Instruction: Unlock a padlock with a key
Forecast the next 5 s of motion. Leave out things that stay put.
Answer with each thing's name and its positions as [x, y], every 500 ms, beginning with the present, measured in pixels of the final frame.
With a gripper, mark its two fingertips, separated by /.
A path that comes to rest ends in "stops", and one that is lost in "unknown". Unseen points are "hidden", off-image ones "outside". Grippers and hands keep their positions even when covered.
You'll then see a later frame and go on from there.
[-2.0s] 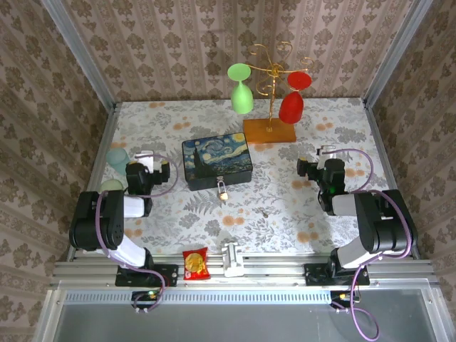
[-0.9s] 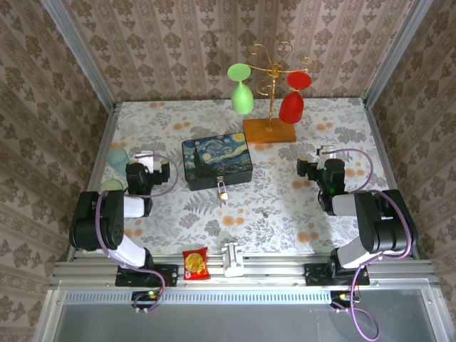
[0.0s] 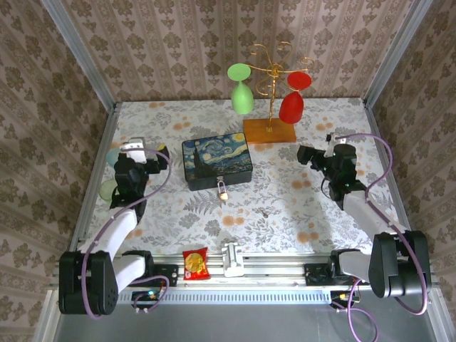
small silver key: [264, 213] [264, 213] [264, 213] hidden hidden hidden [258, 211] [256, 197] [257, 189] [259, 189] [259, 185]
robot's left gripper: [133, 147]/[160, 143] [180, 164]/[201, 164] [206, 187]/[228, 190] [212, 190]/[234, 193] [213, 188]/[235, 191] [215, 190]/[237, 193] [223, 185]/[241, 185] [230, 185]/[242, 182] [244, 183]/[252, 180] [254, 184]/[256, 183] [255, 179]/[255, 179]
robot's right gripper: [305, 146]/[329, 150] [268, 186]/[283, 185] [263, 207]/[273, 206] [263, 213]/[272, 212] [265, 213]/[271, 212] [266, 211]/[267, 211] [264, 209]/[264, 209] [259, 192]/[259, 192] [261, 188]/[261, 188] [262, 189]/[262, 189] [260, 187]/[275, 189]

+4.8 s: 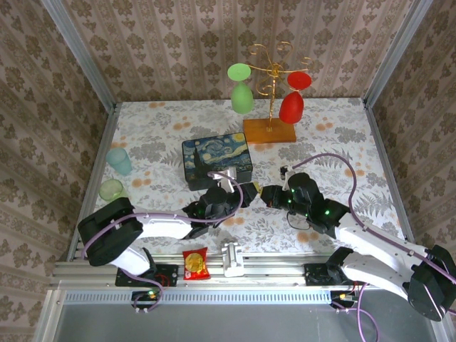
robot's left gripper: [258, 183]/[258, 183] [257, 170]/[257, 170] [258, 172]/[259, 173] [257, 172]/[257, 172] [257, 170]/[257, 170] [258, 170]/[258, 170] [257, 170]/[257, 170] [218, 154]/[234, 162] [207, 195]/[225, 196] [216, 187]/[228, 188] [221, 190]/[230, 190]
robot's right gripper: [262, 189]/[263, 189] [263, 177]/[273, 175] [259, 178]/[263, 174] [258, 182]/[261, 177] [256, 180]/[257, 177] [255, 179]/[256, 177] [256, 176]/[256, 176] [259, 178]/[259, 178] [259, 187]/[259, 187] [262, 192]/[262, 191] [264, 191]/[264, 191]

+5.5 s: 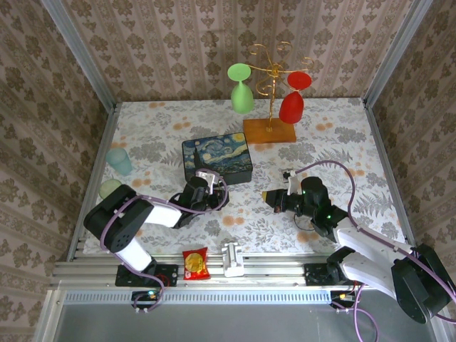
brass padlock: [223, 192] [223, 192] [223, 192] [223, 192] [222, 190] [221, 187] [221, 184] [221, 184] [221, 184] [220, 182] [219, 180]
small silver key: [260, 194] [259, 197] [256, 199] [249, 203] [239, 205] [234, 201] [230, 197] [230, 195] [230, 193] [228, 190] [225, 187]
robot's left gripper: [223, 191]/[229, 192] [225, 190]/[230, 190] [225, 192]/[231, 192] [227, 192]/[229, 192] [223, 193]/[224, 193] [223, 191]/[224, 191] [224, 186]/[224, 186] [224, 185]/[224, 185] [224, 185]/[225, 184] [223, 183]/[224, 183] [221, 181]/[222, 180]
robot's right gripper: [264, 192]/[264, 191] [263, 196]/[263, 196] [261, 197]/[262, 197] [254, 198]/[254, 198] [240, 202]/[240, 202] [238, 201]/[238, 201] [234, 197]/[234, 197] [232, 194]/[232, 194] [233, 193]/[233, 193] [232, 189]/[232, 189] [228, 188]/[228, 188]

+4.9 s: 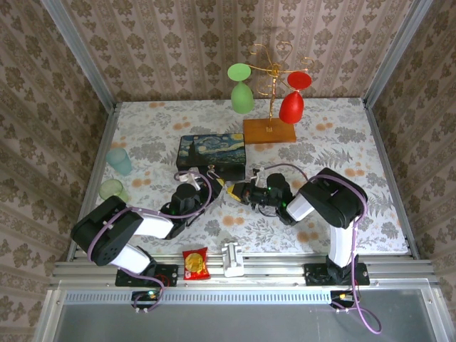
Starry Night tin box: [211, 157] [214, 157] [217, 157] [218, 157] [219, 157] [222, 161] stops
brass padlock: [218, 180] [221, 181] [224, 182] [227, 182] [228, 182] [232, 189] stops
small silver key: [225, 187] [228, 187] [232, 188] [234, 187] [234, 188] [239, 195] [239, 196] [239, 196] [239, 196] stops
robot's left gripper: [221, 180]/[222, 180] [224, 181]/[225, 180] [229, 183]/[230, 183] [230, 183]/[230, 183] [231, 184]/[232, 183] [236, 192]/[237, 191] stops
robot's right gripper: [228, 188]/[228, 188] [233, 186]/[233, 186] [237, 186]/[237, 186] [235, 186]/[235, 186] [236, 186]/[236, 186] [241, 195]/[241, 195] [242, 196]/[242, 196] [241, 196]/[241, 196] [240, 195]/[240, 196] [245, 192]/[250, 193] [250, 198]/[257, 193]

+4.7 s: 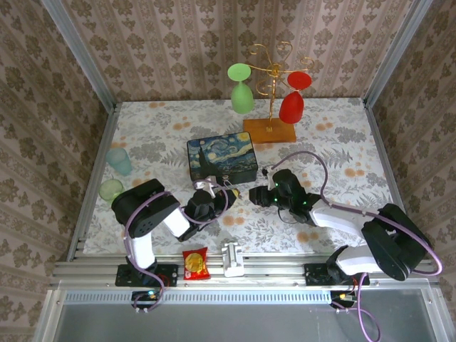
small silver key: [240, 197] [241, 200] hidden hidden [243, 203] [242, 204] [241, 207] [239, 209] hidden hidden hidden
robot's left gripper: [236, 191]/[236, 191] [237, 192]/[238, 192] [237, 193]/[238, 192] [237, 194]/[238, 194] [230, 196]/[234, 192] [228, 188]/[234, 186] [229, 189]/[230, 189] [228, 190]/[229, 190] [228, 190]/[229, 190] [228, 190]/[229, 190] [224, 187]/[228, 187]
robot's right gripper: [251, 190]/[258, 188] [246, 201]/[252, 196] [240, 197]/[243, 194] [242, 198]/[242, 198] [242, 200]/[242, 200] [240, 201]/[241, 201] [239, 204]/[241, 203] [244, 194]/[250, 192] [233, 194]/[241, 190] [235, 197]/[240, 195] [235, 195]/[237, 194]

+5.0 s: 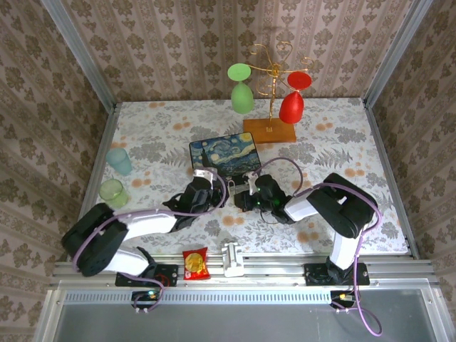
Starry Night tin box: [226, 161] [227, 157] [227, 155] [227, 154] [227, 152] [230, 152] [239, 158] stops
brass padlock: [234, 194] [234, 190] [230, 188] [227, 187] [224, 185] [227, 185] [236, 188] [244, 189] [242, 188] [239, 186] [239, 185]
robot's left gripper: [224, 187]/[227, 186] [225, 160]/[230, 161] [230, 158]/[232, 158] [231, 159]/[232, 160] [229, 159]/[230, 159] [231, 166]/[231, 166] [234, 163]/[235, 163] [250, 155]/[254, 156] [249, 156]/[250, 156] stops
robot's right gripper: [235, 195]/[237, 194] [231, 191]/[233, 191] [223, 188]/[225, 188] [225, 188]/[227, 188] [220, 183]/[222, 184] [223, 181]/[225, 182] [236, 190]/[237, 191] [242, 193]/[244, 194] [238, 190]/[240, 191] [234, 186]/[235, 187] [240, 187]/[241, 188]

